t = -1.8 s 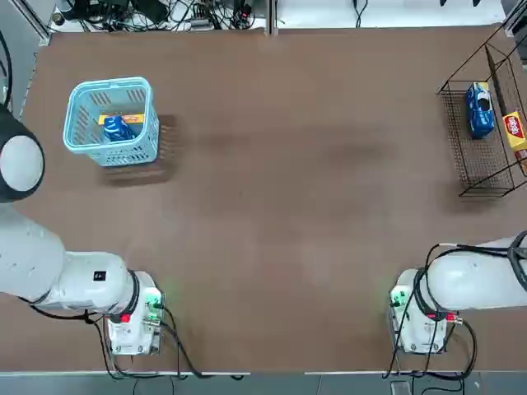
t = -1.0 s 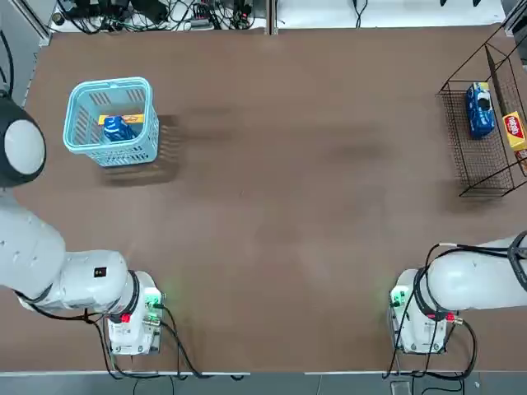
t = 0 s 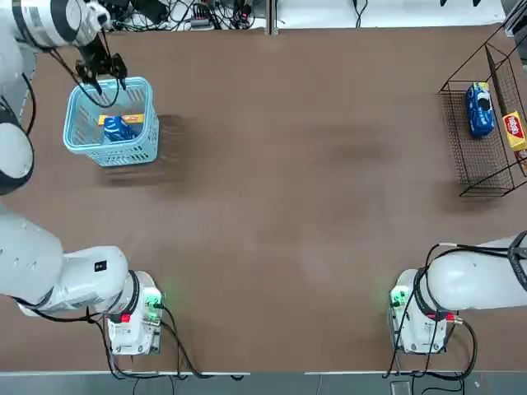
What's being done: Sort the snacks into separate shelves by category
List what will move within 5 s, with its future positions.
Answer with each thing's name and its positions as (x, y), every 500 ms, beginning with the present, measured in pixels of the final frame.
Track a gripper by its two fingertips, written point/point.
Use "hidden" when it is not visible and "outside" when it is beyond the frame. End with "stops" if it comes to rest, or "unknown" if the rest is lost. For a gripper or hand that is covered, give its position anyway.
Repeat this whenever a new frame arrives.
blue cookie pack: (120, 132) (120, 132) (119, 132) (114, 125) (103, 91) (126, 68) (198, 65) (271, 99) (289, 126) (291, 127) (295, 131)
left gripper: (100, 92)/(125, 89) (101, 113)/(124, 109) (101, 129)/(123, 124) (96, 121)/(116, 116) (80, 79)/(102, 73) (102, 51)/(125, 44) (177, 48)/(200, 40) (256, 86)/(277, 82) (279, 118)/(299, 115) (281, 119)/(301, 117) (284, 124)/(304, 121)

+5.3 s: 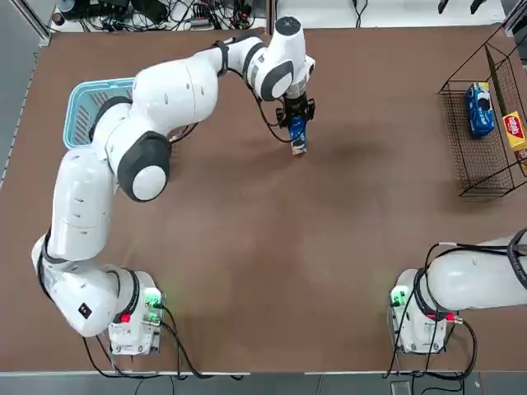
left gripper: (287, 127)/(306, 123) (286, 128)/(309, 125) (286, 123)/(311, 118) (259, 88)/(284, 80) (193, 58)/(216, 46) (129, 70)/(144, 49) (107, 87)/(114, 63) (108, 90)/(114, 67) (108, 93)/(114, 72) (109, 96)/(115, 76) (110, 99)/(115, 81)
right gripper: (440, 13)/(473, 13) (438, 14)/(470, 14) (436, 14)/(468, 15) (435, 14)/(466, 14) (422, 21)/(451, 14) (398, 32)/(424, 20) (389, 31)/(414, 22) (385, 31)/(410, 24) (381, 30)/(406, 27) (377, 29)/(402, 29) (373, 29)/(398, 31)

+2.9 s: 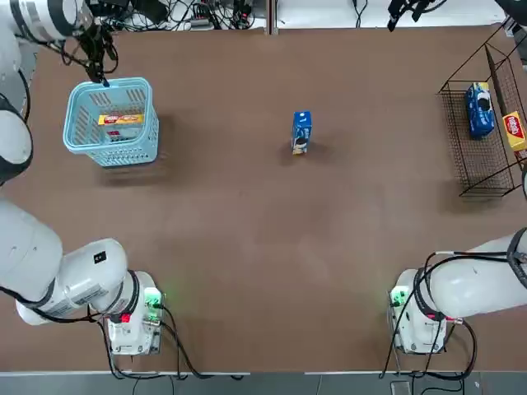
yellow and white snack box: (121, 127) (121, 126) (120, 124) (120, 123) (120, 122) (119, 121) (119, 120) (118, 119) stops
left gripper: (107, 86)/(114, 62) (108, 90)/(114, 66) (108, 93)/(114, 71) (109, 96)/(115, 75) (110, 99)/(115, 80) (110, 102)/(116, 84) (111, 105)/(116, 89) (111, 108)/(116, 93) (112, 111)/(117, 98) (113, 114)/(117, 102) (113, 117)/(117, 107)
right gripper: (390, 31)/(415, 21) (386, 31)/(411, 24) (382, 30)/(407, 26) (378, 29)/(403, 28) (374, 29)/(399, 31) (369, 28)/(394, 33) (365, 28)/(390, 35) (361, 27)/(386, 38) (357, 26)/(382, 40) (353, 26)/(378, 42) (348, 25)/(374, 45)

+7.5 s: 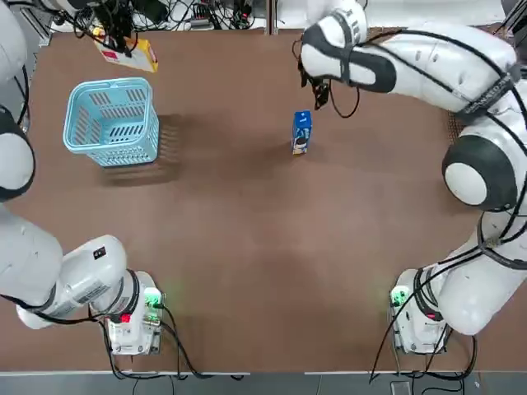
blue cookie pack: (301, 132) (301, 132) (301, 132) (301, 132) (301, 132) (301, 132) (301, 132) (301, 132) (303, 133) (319, 134) (353, 127)
yellow and white snack box: (125, 50) (140, 58) (139, 58) (140, 58) (140, 58) (141, 58) (141, 59) (142, 59) (142, 58) (144, 58) (155, 57)
left gripper: (128, 57)/(129, 45) (142, 63)/(143, 52) (143, 63)/(144, 52) (143, 63)/(144, 52) (144, 63)/(145, 52) (144, 63)/(145, 52) (144, 64)/(145, 52) (145, 64)/(146, 53) (145, 63)/(146, 52) (147, 63)/(148, 51) (159, 61)/(159, 50)
right gripper: (302, 87)/(316, 109) (301, 91)/(314, 114) (300, 100)/(313, 123) (297, 106)/(311, 129) (298, 108)/(312, 129) (298, 109)/(312, 130) (299, 111)/(311, 130) (300, 114)/(310, 129) (302, 114)/(312, 128) (314, 110)/(329, 119) (344, 103)/(363, 102)

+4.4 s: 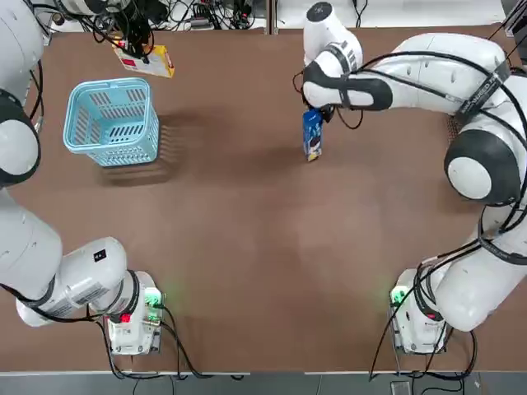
blue cookie pack: (312, 135) (345, 130) (387, 112) (425, 97) (449, 95) (464, 99) (467, 109) (473, 123) (476, 132) (481, 135) (480, 136)
yellow and white snack box: (143, 58) (146, 55) (193, 62) (243, 84) (277, 108) (290, 118) (293, 125) (293, 133) stops
left gripper: (147, 63)/(147, 52) (149, 59)/(150, 49) (197, 67)/(197, 56) (247, 89)/(248, 78) (279, 112)/(280, 102) (292, 125)/(293, 114) (294, 133)/(295, 122) (295, 141)/(296, 128) (296, 134)/(297, 118) (274, 94)/(276, 75) (227, 55)/(227, 35)
right gripper: (309, 111)/(323, 123) (336, 105)/(355, 105) (375, 92)/(394, 87) (410, 84)/(427, 77) (434, 87)/(449, 80) (450, 97)/(462, 88) (454, 107)/(465, 98) (460, 120)/(471, 111) (463, 129)/(475, 120) (470, 133)/(481, 123) (466, 135)/(483, 124)

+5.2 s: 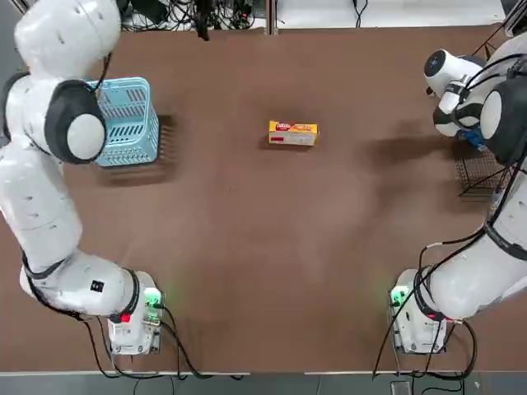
blue cookie pack: (478, 137) (473, 134) (471, 132) stops
left gripper: (206, 40)/(205, 21) (167, 33)/(166, 14) (132, 23)/(132, 7) outside outside outside outside outside outside outside outside
right gripper: (464, 137)/(483, 124) (442, 129)/(465, 121) (407, 118)/(433, 116) (376, 111)/(399, 114) (353, 112)/(375, 115) (344, 112)/(356, 108) (340, 112)/(347, 105) (337, 115)/(343, 108) (324, 122)/(331, 103) (323, 126)/(329, 103) (329, 125)/(333, 102)

